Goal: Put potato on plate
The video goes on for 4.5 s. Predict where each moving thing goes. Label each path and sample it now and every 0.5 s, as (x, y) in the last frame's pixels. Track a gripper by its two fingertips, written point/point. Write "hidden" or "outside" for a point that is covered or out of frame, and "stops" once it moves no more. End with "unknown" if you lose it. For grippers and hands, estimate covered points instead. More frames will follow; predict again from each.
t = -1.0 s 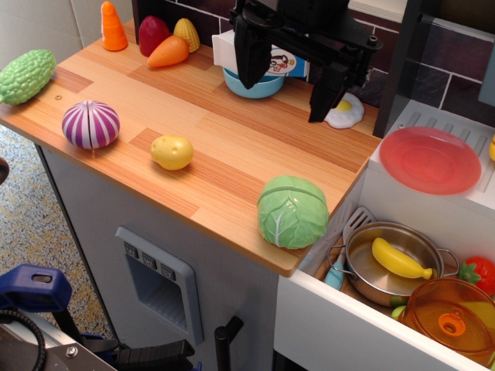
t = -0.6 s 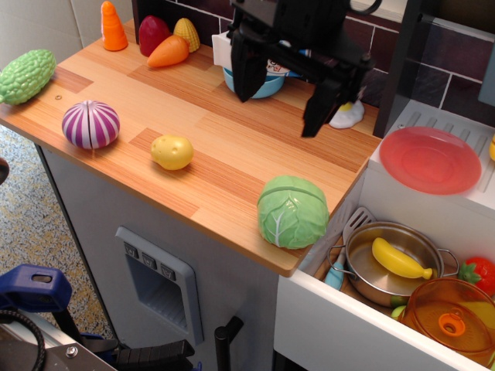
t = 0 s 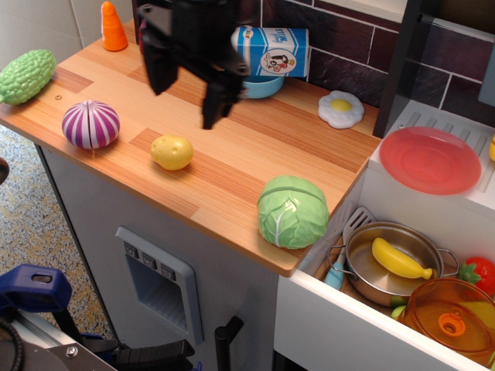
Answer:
yellow toy potato: (172, 152) (172, 152) (172, 152) (181, 152) (194, 145) (190, 140) (179, 124) (225, 85) (333, 76) (405, 99)
black robot gripper: (157, 94)/(207, 128) (134, 117)/(181, 145) (148, 131)/(193, 154) (157, 144)/(202, 162) (166, 147)/(207, 162) (169, 144)/(202, 155) (158, 124)/(189, 140) (205, 83)/(237, 105) (314, 76)/(350, 93) (382, 104)/(422, 117)

